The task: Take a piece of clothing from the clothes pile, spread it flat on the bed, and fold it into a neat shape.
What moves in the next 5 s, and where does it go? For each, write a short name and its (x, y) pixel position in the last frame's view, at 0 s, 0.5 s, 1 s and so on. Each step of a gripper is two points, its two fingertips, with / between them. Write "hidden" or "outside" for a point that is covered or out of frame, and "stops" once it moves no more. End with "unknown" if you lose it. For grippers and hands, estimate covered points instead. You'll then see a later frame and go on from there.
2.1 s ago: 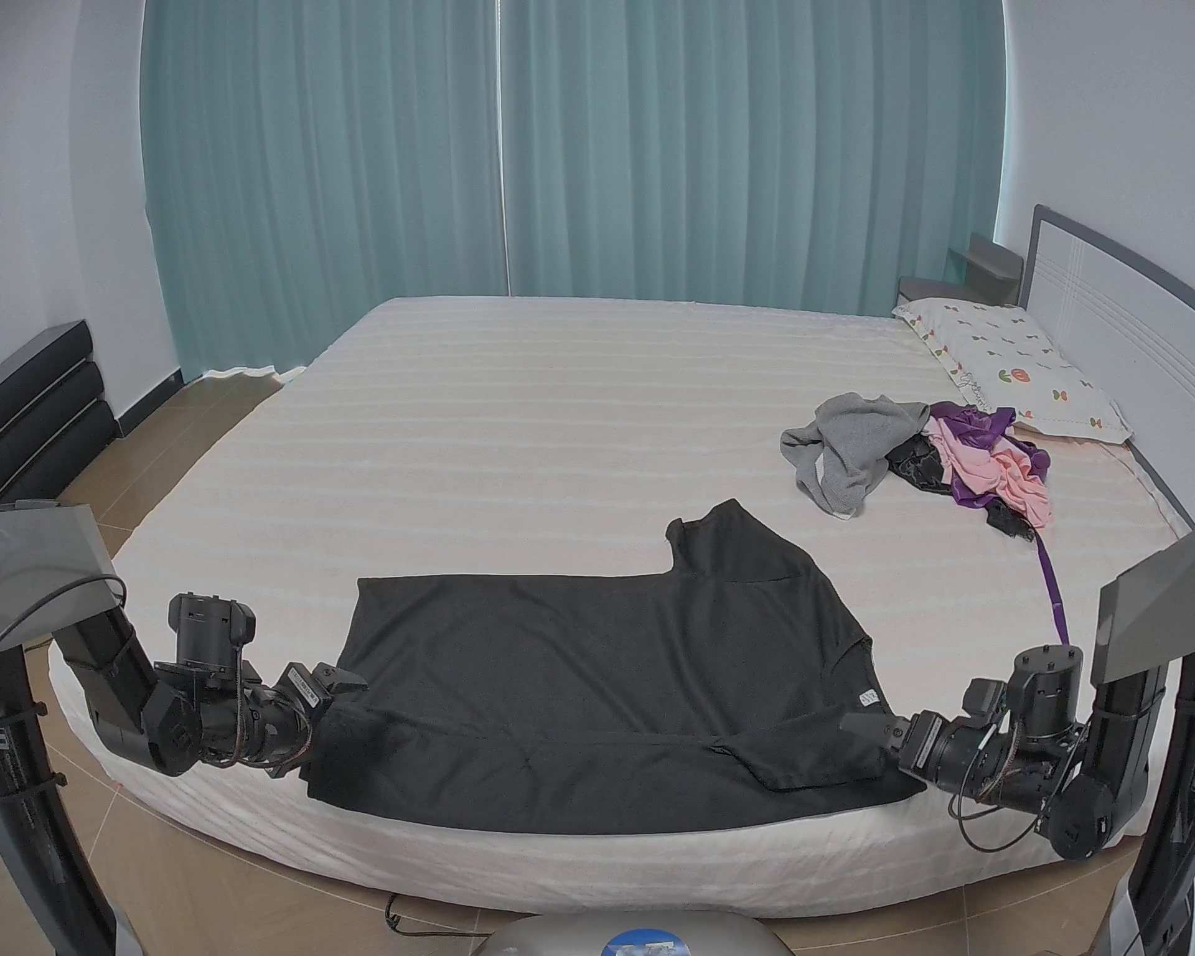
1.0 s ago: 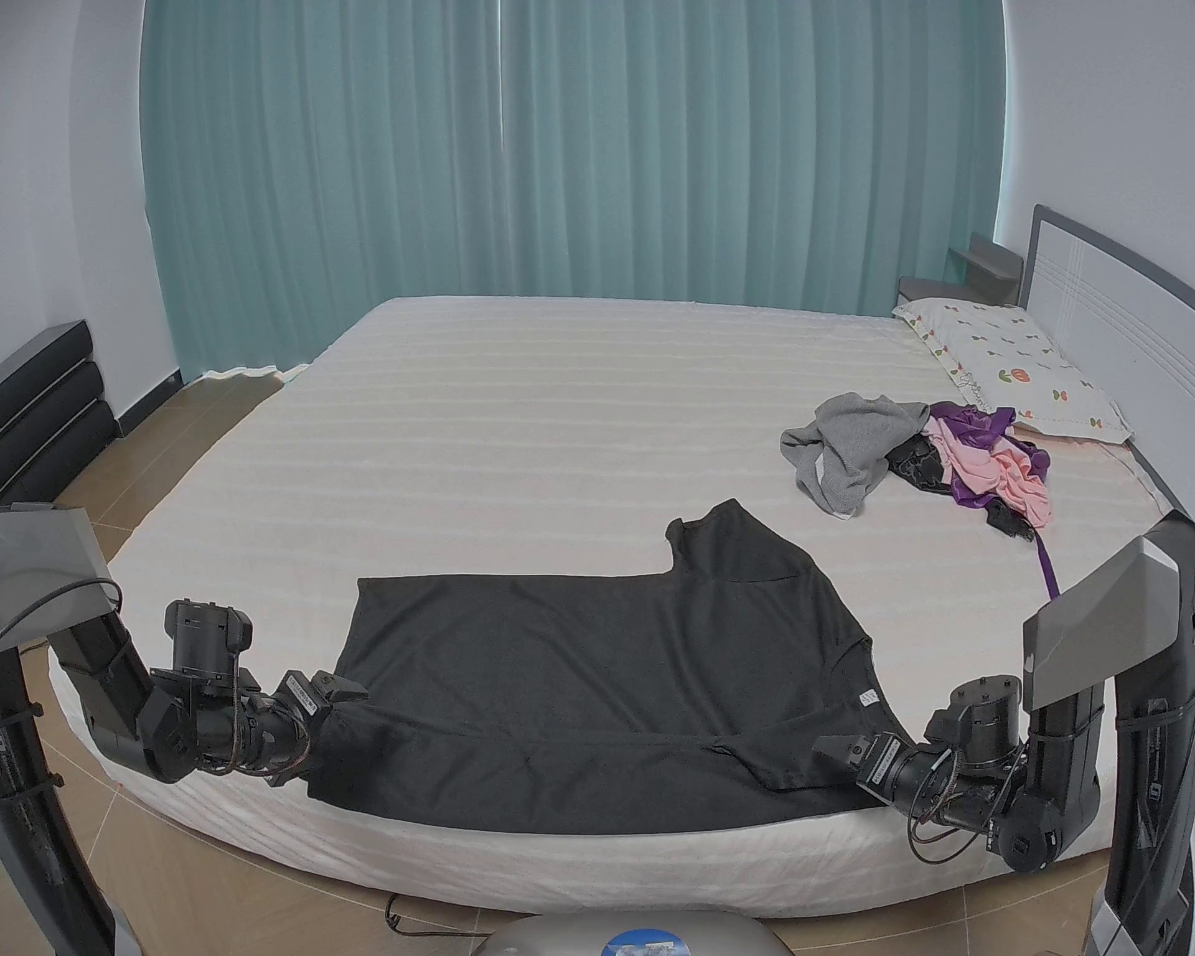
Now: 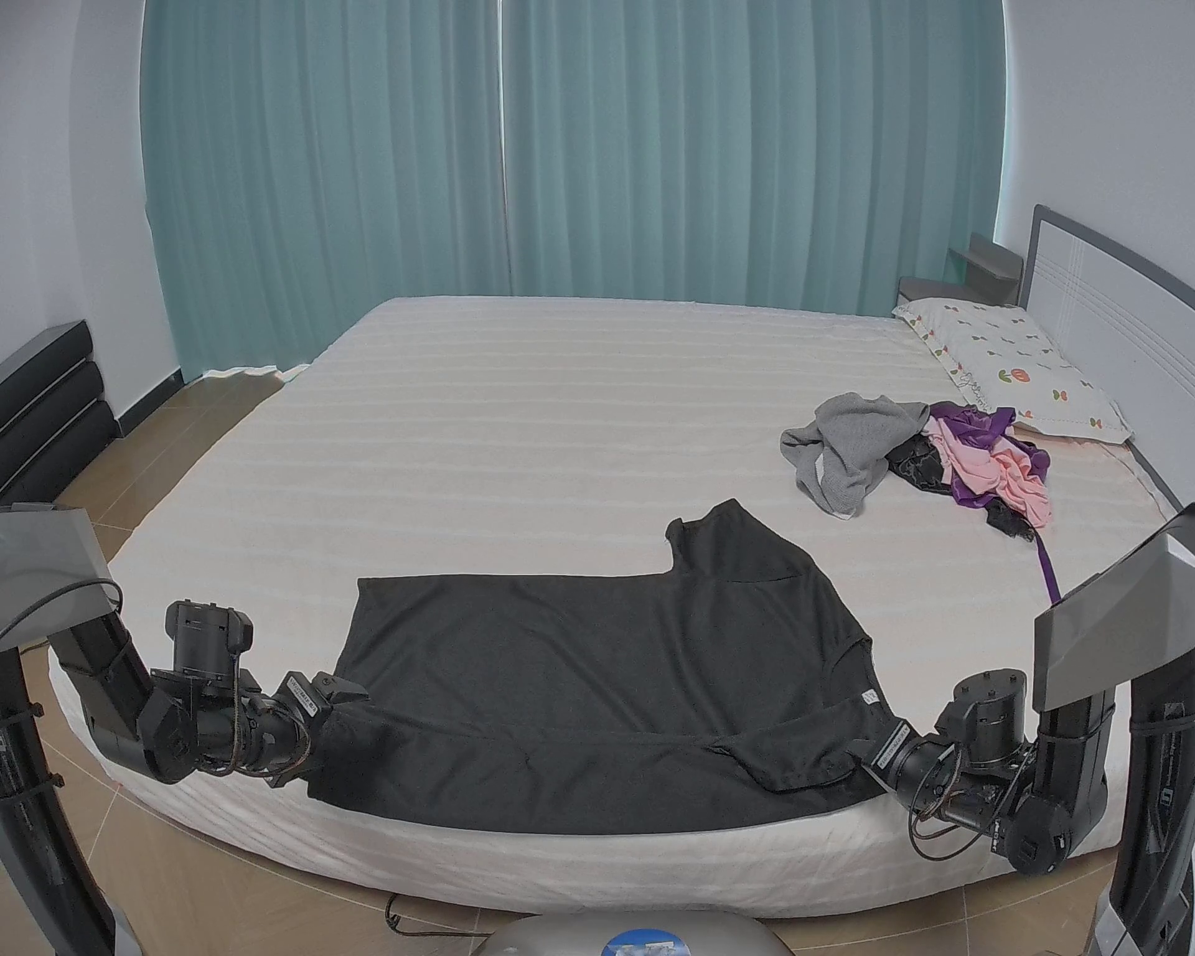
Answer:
black T-shirt: (629, 691) (629, 690) (628, 690) (627, 691) (627, 691) (627, 717) stops
robot's left gripper: (321, 760)/(364, 697) (321, 763)/(365, 700) (322, 764)/(365, 701) (322, 763)/(365, 700) (319, 744)/(361, 681) (311, 734)/(352, 670) (300, 741)/(354, 701) (301, 738)/(361, 718) (304, 744)/(358, 730) (316, 748)/(320, 747) (309, 746)/(312, 745)
robot's right gripper: (854, 749)/(857, 752) (859, 732)/(862, 735) (871, 744)/(874, 747) (860, 730)/(904, 775) (848, 701)/(888, 741) (861, 693)/(900, 735) (865, 693)/(903, 735) (862, 699)/(900, 741) (860, 702)/(899, 744) (865, 695)/(904, 737) (850, 708)/(893, 729)

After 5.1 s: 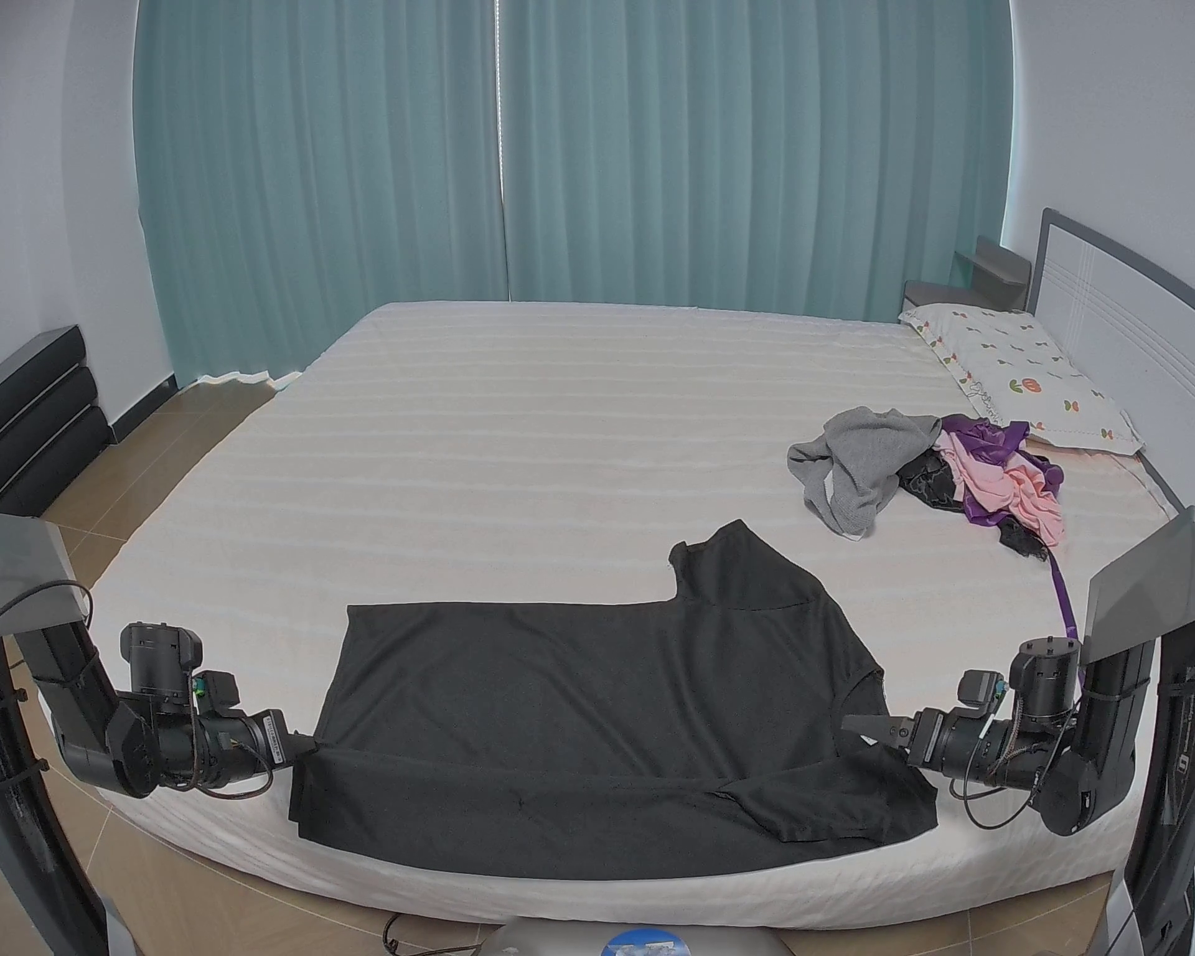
robot's left gripper: (308, 746)/(312, 745) (308, 748)/(312, 747) (308, 750)/(312, 748) (298, 736)/(301, 734) (277, 732)/(280, 730) (273, 735)/(276, 732) (281, 755)/(284, 753) (287, 752)/(290, 750) (307, 736)/(311, 734) (318, 730)/(322, 728) (301, 752)/(355, 711)
robot's right gripper: (848, 721)/(890, 737) (849, 751)/(893, 758) (873, 759)/(876, 759) (895, 732)/(897, 733) (930, 713)/(932, 715) (935, 710)/(937, 711) (929, 736)/(932, 737) (930, 734)/(932, 734) (895, 715)/(898, 715) (883, 712)/(886, 712) (861, 708)/(898, 718)

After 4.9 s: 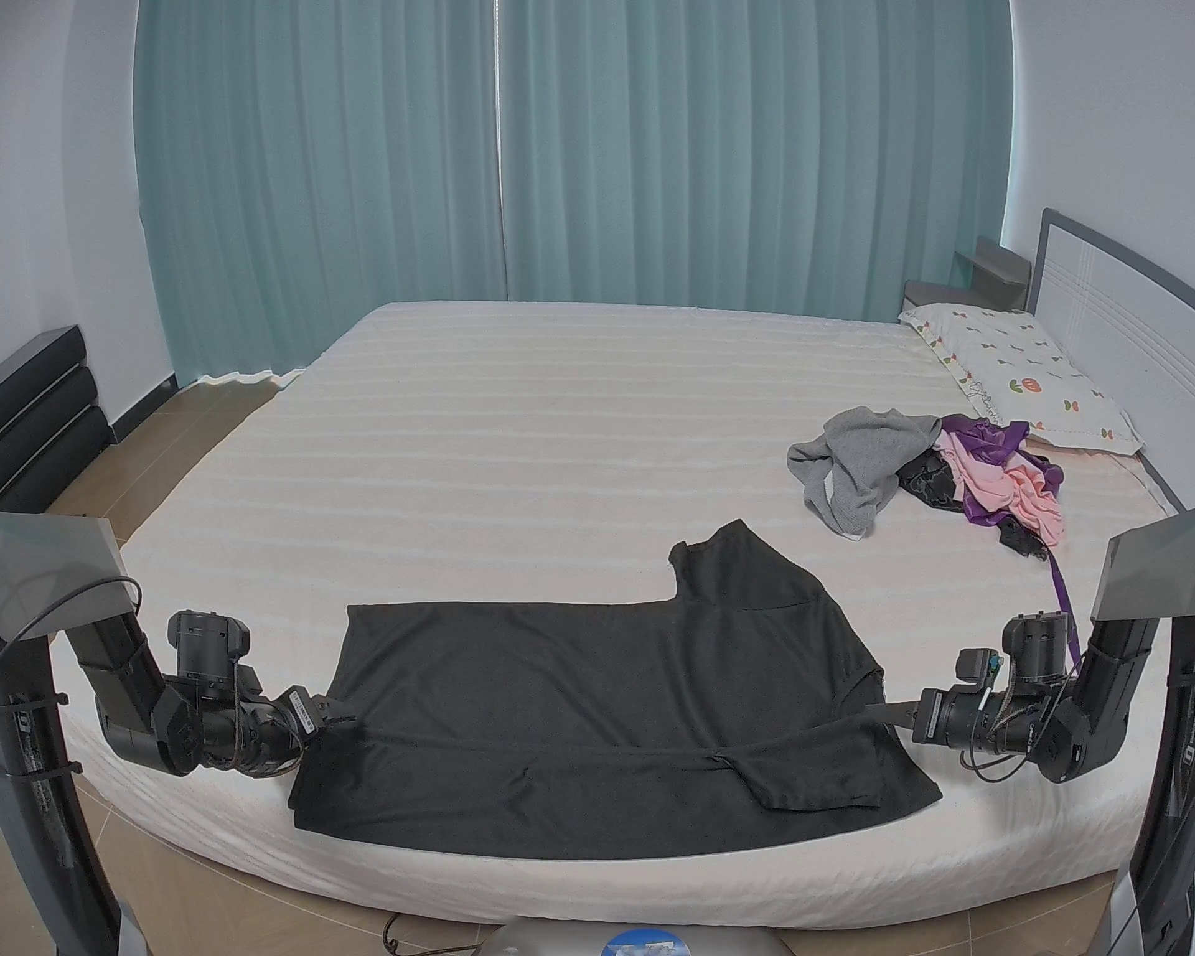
black T-shirt: (625, 717) (625, 718) (625, 733) stops
robot's left gripper: (304, 749)/(350, 716) (297, 753)/(349, 706) (292, 741)/(342, 691) (297, 673)/(344, 620) (321, 621)/(369, 575) (338, 642)/(386, 599) (358, 627)/(361, 624) (350, 619)/(353, 616) (353, 623)/(356, 620) (352, 623)/(355, 620) (337, 604)/(339, 602)
robot's right gripper: (869, 713)/(891, 717) (862, 690)/(903, 713) (862, 692)/(903, 715) (859, 693)/(900, 715) (852, 697)/(894, 719) (850, 693)/(891, 716) (844, 673)/(890, 696) (797, 605)/(848, 629) (780, 573)/(833, 597) (803, 599)/(806, 600) (824, 562)/(827, 563)

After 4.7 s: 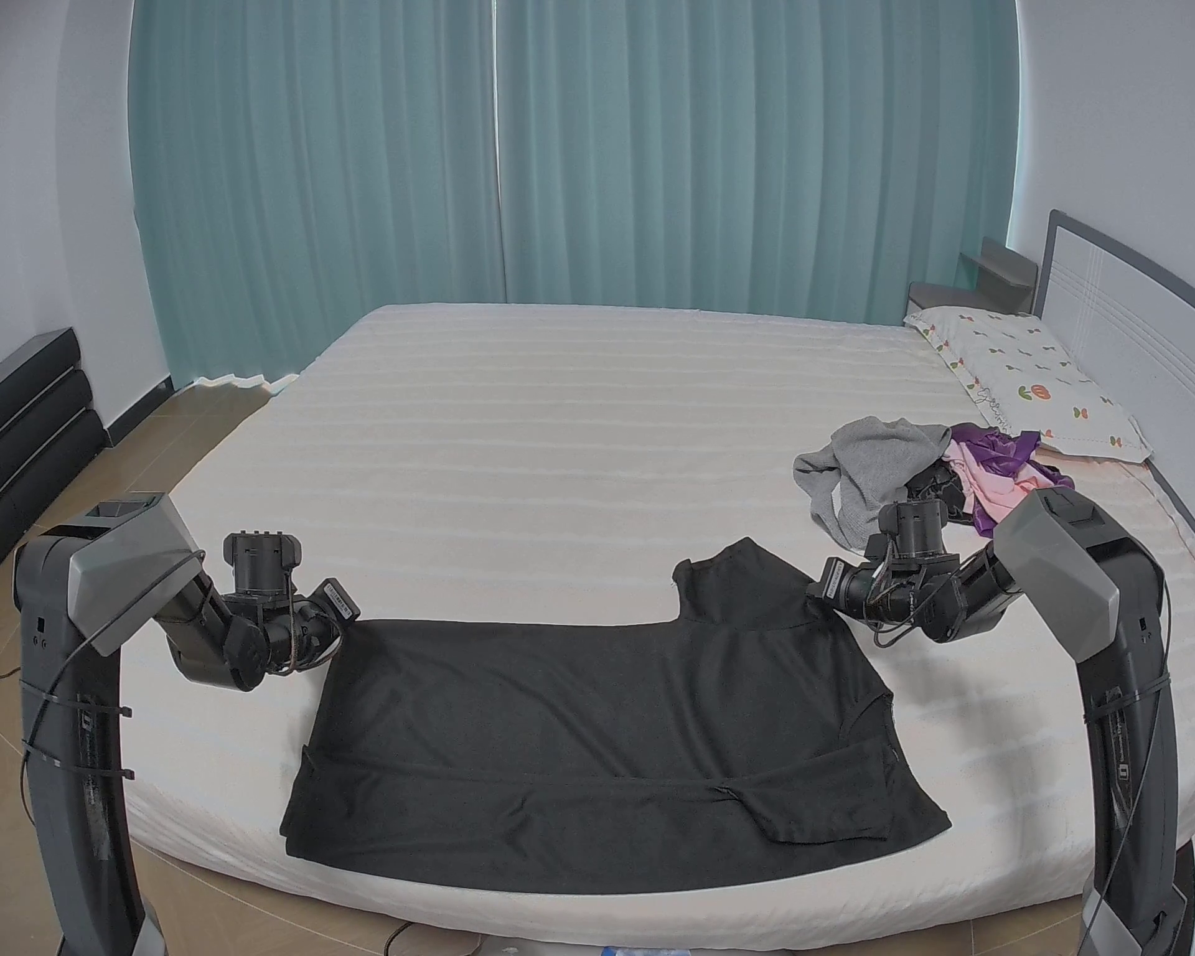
black T-shirt: (625, 745) (622, 738) (618, 732) (617, 737) (616, 749) (620, 769) (622, 779) stops
robot's left gripper: (349, 620)/(351, 617) (330, 596)/(333, 593) (322, 594)/(324, 591) (320, 606)/(322, 603) (306, 622)/(308, 619) (304, 682)/(307, 680) (310, 739)/(313, 737) (294, 768)/(341, 738) (283, 707)/(333, 661) (304, 708)/(354, 663) (310, 710)/(355, 671)
robot's right gripper: (811, 594)/(814, 595) (828, 561)/(831, 562) (831, 556)/(833, 557) (841, 576)/(843, 578) (856, 606)/(859, 607) (871, 660)/(873, 662) (876, 710)/(879, 711) (859, 705)/(898, 725) (882, 647)/(921, 689) (877, 655)/(916, 699) (874, 665)/(912, 709)

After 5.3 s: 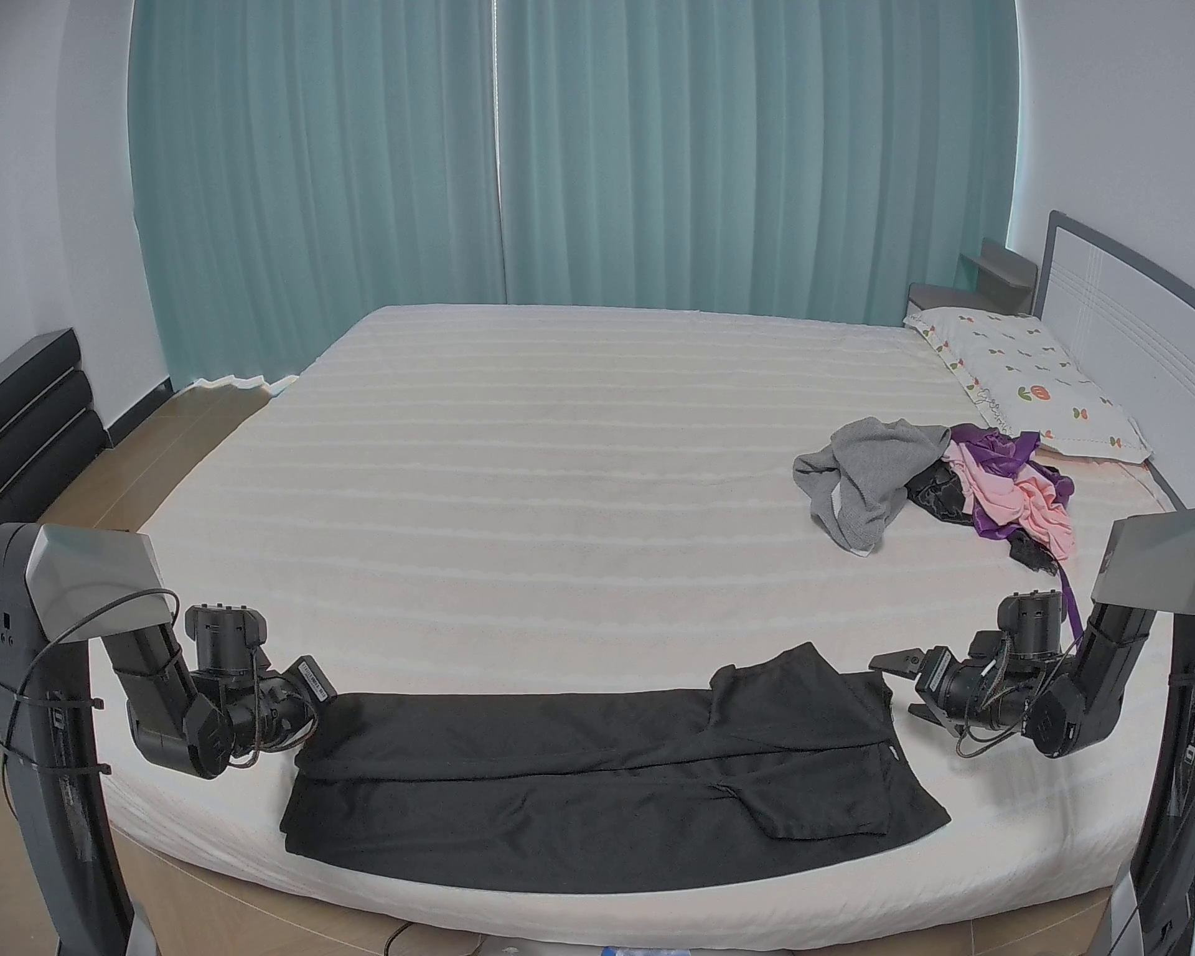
black T-shirt: (622, 780) (622, 780) (622, 779) (620, 768) (618, 758) (620, 746) stops
robot's left gripper: (329, 694)/(332, 691) (319, 687)/(321, 684) (319, 688)/(322, 685) (319, 679)/(322, 677) (319, 639)/(322, 636) (331, 621)/(334, 619) (318, 654)/(362, 607) (309, 668)/(350, 615) (309, 670)/(350, 616) (309, 670)/(349, 616) (320, 700)/(367, 646)
robot's right gripper: (874, 666)/(912, 710) (859, 648)/(898, 690) (842, 644)/(887, 684) (868, 667)/(871, 670) (884, 639)/(887, 642) (890, 628)/(892, 631) (869, 599)/(908, 644) (828, 630)/(871, 652) (825, 671)/(850, 677) (858, 683)/(860, 684) (867, 704)/(869, 704)

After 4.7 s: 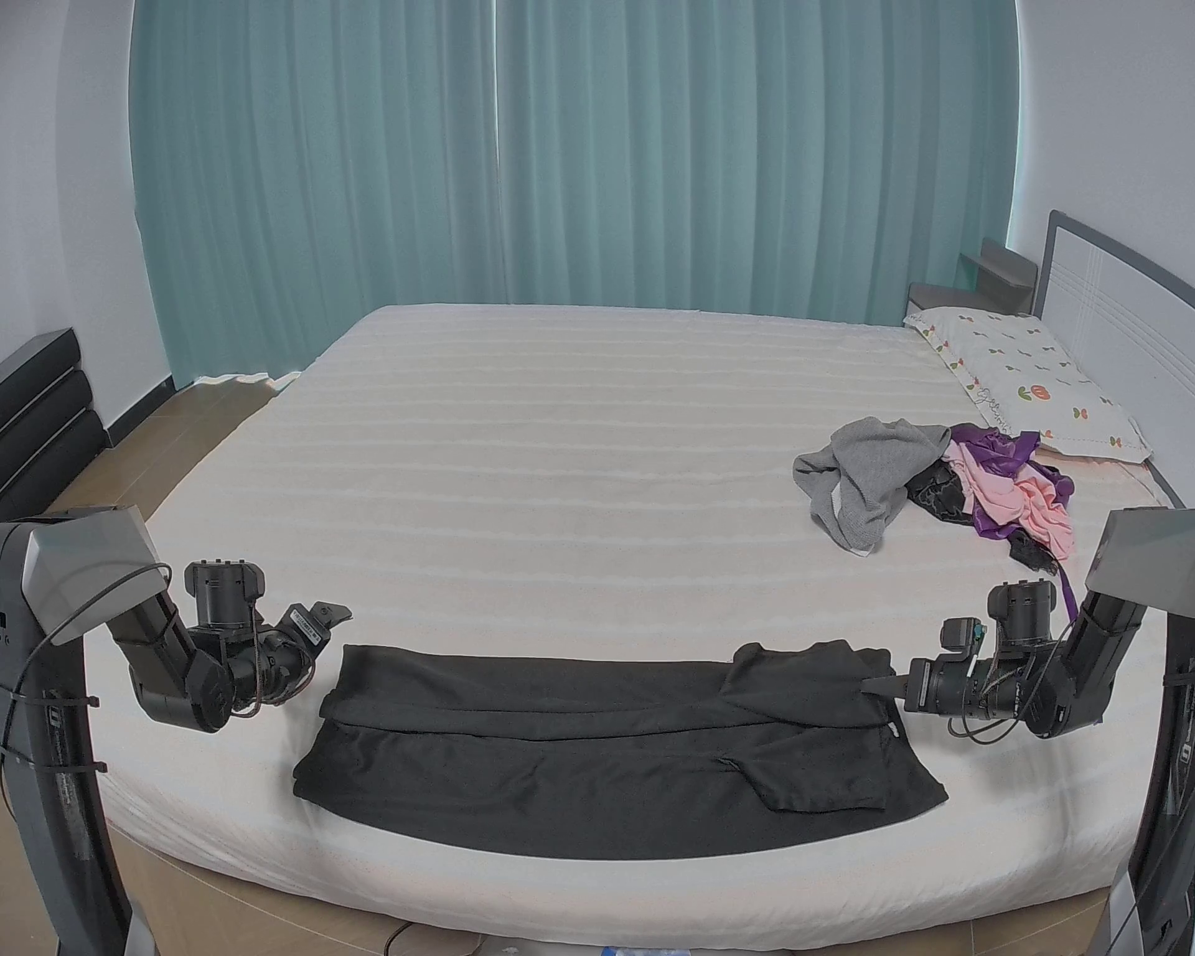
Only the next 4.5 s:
robot's left gripper: (307, 671)/(348, 616) (321, 710)/(371, 657) (331, 704)/(361, 674) (334, 677)/(337, 674) stops
robot's right gripper: (864, 688)/(867, 688) (868, 715)/(870, 715) (853, 719)/(890, 718) (854, 665)/(908, 694) (834, 708)/(892, 748) (841, 707)/(873, 731) (861, 725)/(864, 727) (845, 689)/(901, 733) (815, 698)/(874, 742) (838, 701)/(859, 719)

